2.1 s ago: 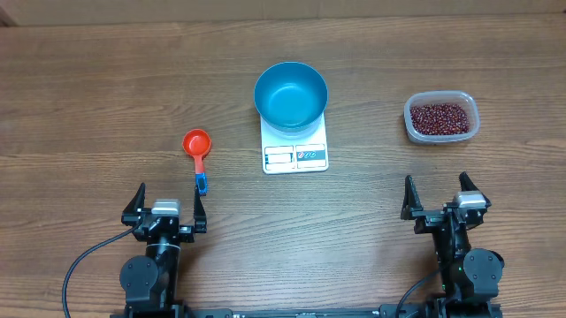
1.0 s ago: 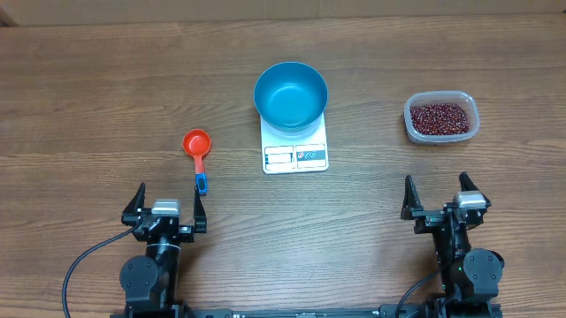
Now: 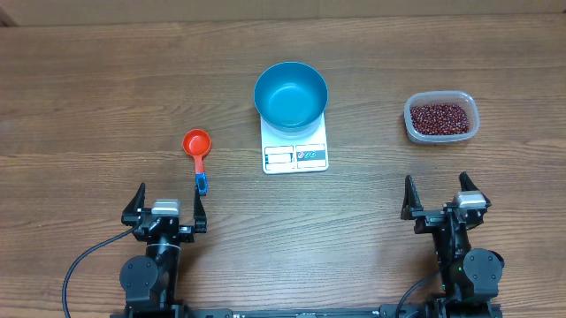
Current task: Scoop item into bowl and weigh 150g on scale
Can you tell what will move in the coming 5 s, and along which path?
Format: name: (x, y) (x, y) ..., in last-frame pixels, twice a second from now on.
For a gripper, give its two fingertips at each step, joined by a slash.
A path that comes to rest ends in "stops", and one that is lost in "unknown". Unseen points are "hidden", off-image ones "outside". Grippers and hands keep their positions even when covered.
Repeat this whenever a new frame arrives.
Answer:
robot's left gripper: (146, 185)/(196, 187) (153, 183)/(202, 189) (153, 185)/(203, 193) (147, 186)/(200, 195) (146, 166)/(199, 177) (150, 156)/(200, 164) (156, 155)/(203, 162) (161, 148)/(205, 152) stops

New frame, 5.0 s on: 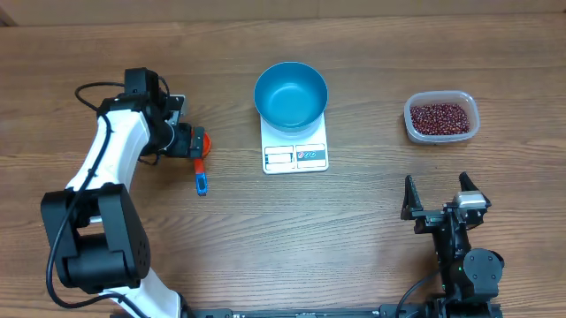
robot's left gripper: (162, 149)/(201, 150) (159, 145)/(199, 147) (159, 145)/(199, 146) (159, 145)/(198, 146) (161, 144)/(196, 146) (167, 144)/(191, 145) (165, 142)/(192, 143) (166, 140)/(195, 142) (174, 148)/(197, 150) (179, 146)/(192, 147) (188, 144)/(188, 144)

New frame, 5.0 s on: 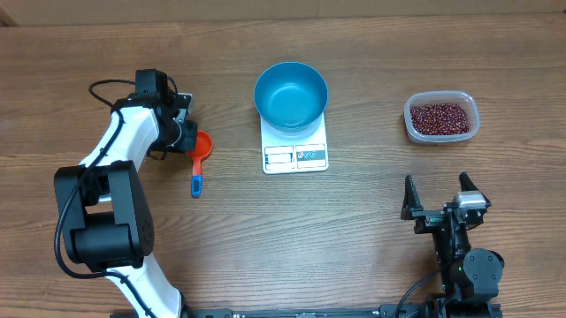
red scoop with blue handle tip: (198, 157) (197, 134) (204, 112) (244, 119) (276, 122) (279, 118) (282, 115) (284, 111) (292, 109) (309, 112) (316, 115)
robot's left gripper: (188, 144)/(188, 144) (190, 138)/(190, 138) (171, 109)/(171, 108) (231, 123)/(231, 123) (256, 120)/(256, 120) (255, 117)/(256, 116) (254, 115)/(254, 114) (255, 114)/(255, 114) (265, 116)/(265, 115) (291, 121)/(291, 121) (291, 121)/(291, 121)
robot's right gripper: (410, 178)/(459, 174) (410, 178)/(459, 174) (410, 178)/(459, 174) (410, 178)/(459, 174) (411, 177)/(457, 175) (425, 170)/(468, 173) (398, 140)/(434, 140) (370, 118)/(382, 139) (327, 117)/(339, 133) (323, 120)/(330, 130) (325, 123)/(329, 127)

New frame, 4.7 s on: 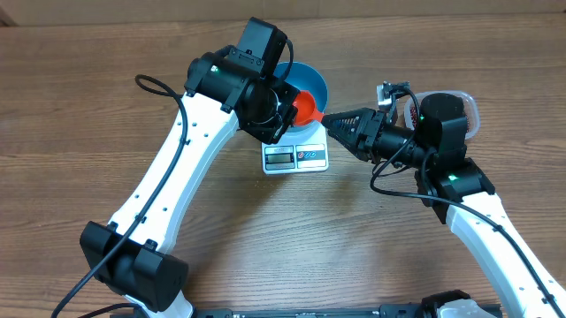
red scoop with blue handle tip: (316, 115) (316, 115) (314, 116) (311, 116) (312, 115) (313, 115) (314, 115) (314, 116) (328, 127) (345, 137) (371, 142)
robot's left gripper: (291, 121)/(291, 121) (291, 121)/(291, 121) (287, 126)/(287, 126) (287, 127)/(287, 126) (290, 128)/(290, 128) (291, 129)/(291, 128) (291, 129)/(291, 129) (281, 157)/(295, 110) (239, 138)/(267, 97) (220, 122)/(249, 110) (261, 117)/(262, 117)
robot's right gripper: (324, 121)/(329, 128) (326, 123)/(328, 127) (328, 118)/(332, 123) (329, 117)/(332, 122) (325, 116)/(328, 121) (326, 117)/(328, 120) (327, 118)/(327, 119) (327, 120)/(327, 120) (329, 125)/(329, 125) (354, 138)/(354, 138) (405, 150)/(405, 150)

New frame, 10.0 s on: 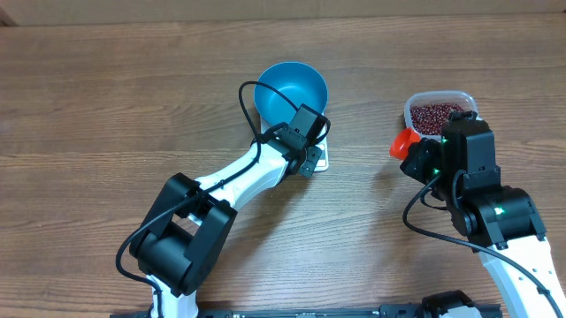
robot's left gripper: (300, 153)/(300, 153) (301, 152)/(301, 152) (300, 154)/(300, 154) (300, 155)/(300, 155) (299, 156)/(299, 156) (290, 151)/(298, 155) (251, 142)/(294, 161) (250, 142)/(293, 162) (229, 125)/(275, 149) (231, 127)/(274, 150) (228, 123)/(274, 143)

